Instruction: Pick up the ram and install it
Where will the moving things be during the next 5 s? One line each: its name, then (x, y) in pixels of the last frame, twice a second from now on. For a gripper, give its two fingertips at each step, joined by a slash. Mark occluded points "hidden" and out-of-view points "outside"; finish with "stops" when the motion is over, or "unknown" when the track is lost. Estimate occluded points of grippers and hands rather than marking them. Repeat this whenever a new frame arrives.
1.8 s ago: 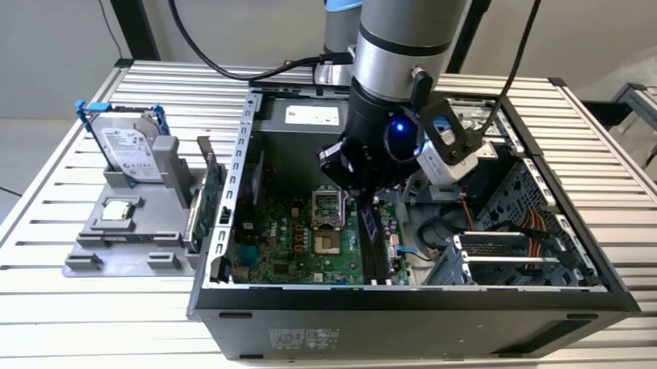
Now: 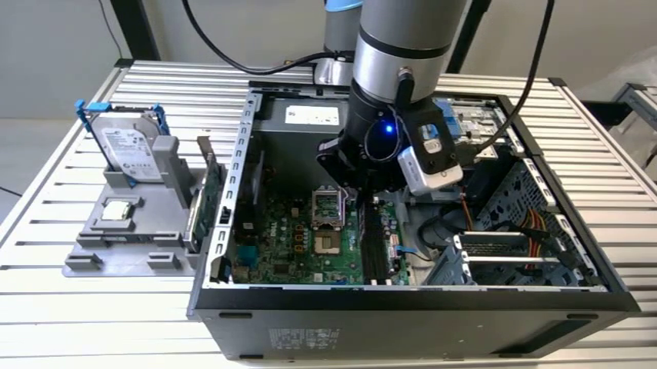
RAM stick: (370, 221) (372, 221) (374, 220) (381, 220) (389, 221) (396, 221) (402, 222) (403, 222) (402, 224) stops
gripper: (362, 204)/(362, 204) (363, 203)/(363, 203) (367, 203)/(367, 203) (374, 203)/(374, 203) (382, 203)/(382, 203) (390, 203)/(390, 203) (398, 204)/(398, 204) (399, 204)/(399, 204) (399, 205)/(399, 205) (398, 209)/(398, 209) (396, 213)/(396, 213)

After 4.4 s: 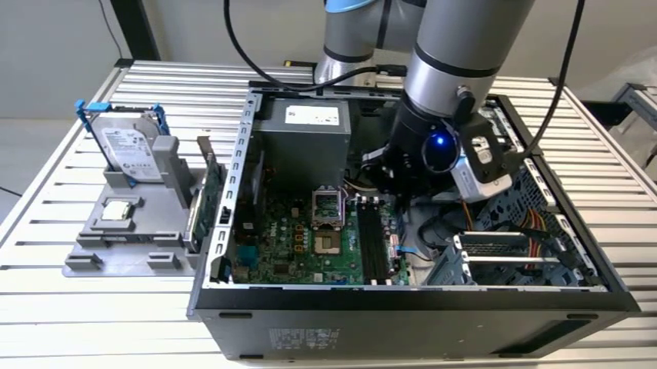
RAM stick: (401, 225) (400, 228) (399, 230) (398, 232) (396, 234) (395, 236) (394, 238) (393, 240) (391, 242) stops
gripper: (398, 208)/(398, 208) (396, 212)/(396, 212) (395, 216)/(395, 216) (394, 219)/(394, 219) (393, 220)/(393, 220) (393, 222)/(393, 222) (393, 225)/(393, 225) (393, 228)/(393, 228) (392, 231)/(392, 231) stops

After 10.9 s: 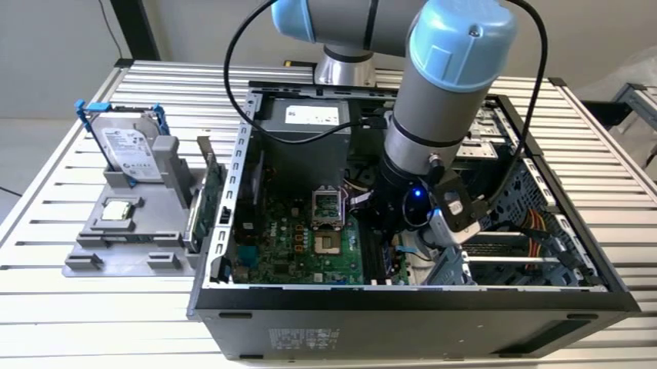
gripper: (384, 240)/(384, 240) (384, 240)/(384, 240) (413, 235)/(357, 234) (414, 235)/(357, 234) (416, 230)/(358, 229) (419, 223)/(360, 222) (388, 227)/(388, 227) stops

